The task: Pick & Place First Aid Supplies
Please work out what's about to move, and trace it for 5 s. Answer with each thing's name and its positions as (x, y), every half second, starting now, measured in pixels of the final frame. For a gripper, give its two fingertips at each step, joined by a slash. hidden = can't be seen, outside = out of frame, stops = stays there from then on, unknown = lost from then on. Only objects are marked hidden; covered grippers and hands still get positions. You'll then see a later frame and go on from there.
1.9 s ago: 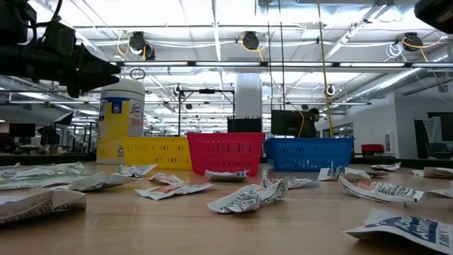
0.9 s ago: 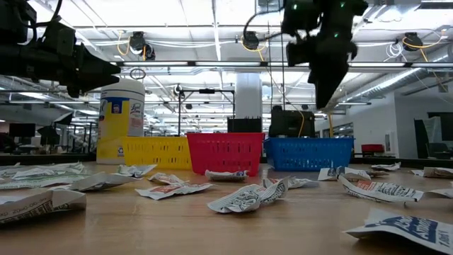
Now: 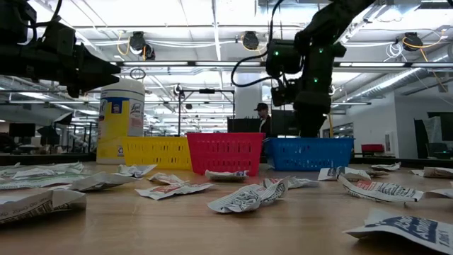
robot's right gripper: (303, 146)/(303, 146) (299, 142)/(300, 143) (301, 127)/(312, 131) (298, 119)/(309, 124) (304, 100)/(311, 110) (385, 67)/(370, 88) outside/(412, 76) (450, 48)/(400, 73) outside/(414, 72) outside/(423, 137) outside/(432, 189)

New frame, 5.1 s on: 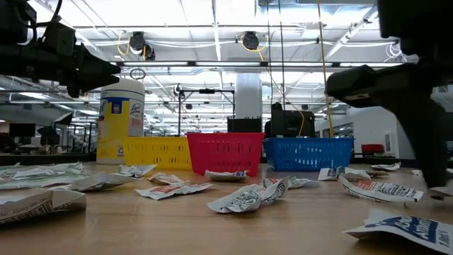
small white medicine packet: (449, 191) (407, 164) (365, 138) (331, 116) hidden hidden hidden hidden hidden hidden hidden
robot's right gripper: outside/(446, 198) outside (374, 111)/(374, 111) (319, 121)/(319, 121) (306, 127)/(306, 127) (295, 135)/(295, 135) (286, 140)/(285, 140) (287, 138)/(288, 138) (289, 117)/(298, 119) (290, 110)/(302, 113) (322, 100)/(336, 107)

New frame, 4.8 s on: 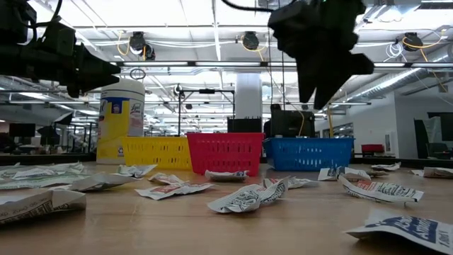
blue and white aspirin packet: (406, 229) (406, 229) (406, 229) (406, 229) (407, 231) (411, 230) (404, 192) (355, 58) (340, 63) (312, 103) (302, 116)
robot's right gripper: (304, 101)/(316, 107) (368, 102)/(382, 111) (377, 80)/(393, 96) (346, 51)/(368, 75) (443, 199)/outside outside (431, 216)/(431, 216) (357, 66)/(357, 66) (345, 75)/(345, 75) (320, 108)/(320, 108) (306, 116)/(306, 116)

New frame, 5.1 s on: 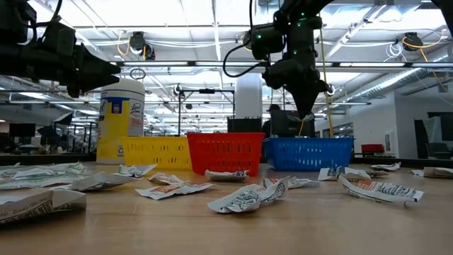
robot's left gripper: (121, 79)/(122, 69) (121, 79)/(122, 69) (121, 79)/(122, 69) (121, 79)/(122, 69) (121, 79)/(122, 69) (120, 79)/(122, 69) (116, 75)/(115, 59) (82, 88)/(87, 77) (73, 124)/(79, 118) (63, 166)/(69, 167) (60, 176)/(60, 177)
robot's right gripper: (306, 117)/(306, 117) (309, 139)/(309, 139) (305, 142)/(308, 142) (264, 119)/(270, 121) (204, 24)/(206, 38) (200, 19)/(202, 34) (205, 31)/(208, 44) (208, 21)/(213, 32) (217, 2)/(220, 13) outside/(225, 2) outside

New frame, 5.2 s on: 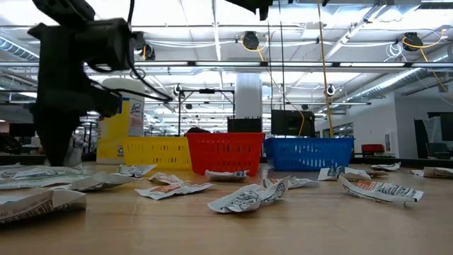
small white medicine packet: (65, 159) (105, 80) (170, 24) (214, 11) (224, 9) (226, 10) (272, 79) (290, 113) hidden hidden hidden
robot's left gripper: (57, 166)/(57, 166) (112, 82)/(112, 82) (180, 31)/(180, 31) (226, 8)/(226, 8) (228, 12)/(228, 12) (228, 11)/(228, 10) (216, 39)/(219, 25) (219, 36)/(222, 20) (218, 37)/(221, 22) (197, 66)/(206, 54) (171, 88)/(183, 82)
robot's right gripper: outside outside/(225, 2) outside outside/(224, 6) outside/(224, 2) (226, 4)/(226, 5) (267, 72)/(267, 72) (298, 121)/(298, 121) (301, 137)/(300, 137) (278, 97)/(280, 102) (263, 70)/(266, 78)

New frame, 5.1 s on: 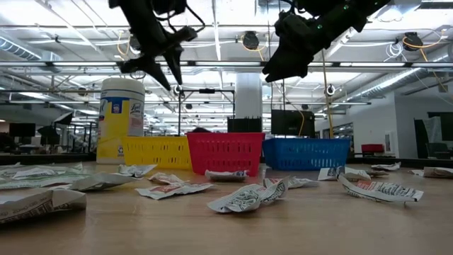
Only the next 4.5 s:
small white medicine packet: hidden hidden hidden hidden hidden (195, 108) (199, 94) (214, 66) (235, 38) (236, 35)
robot's left gripper: (176, 93)/(186, 88) (186, 128)/(196, 123) (189, 145)/(200, 143) (183, 165)/(195, 164) (185, 168)/(186, 168) (191, 135)/(191, 135) (200, 91)/(200, 91) (226, 58)/(226, 58) (239, 33)/(239, 33) (240, 30)/(240, 30)
robot's right gripper: (263, 70)/(266, 77) (263, 70)/(265, 77) (264, 71)/(265, 76) (264, 71)/(265, 76) (264, 71)/(264, 75) (260, 67)/(261, 71) (249, 46)/(252, 55) (245, 34)/(248, 46) (243, 24)/(245, 37) (239, 21)/(241, 36)

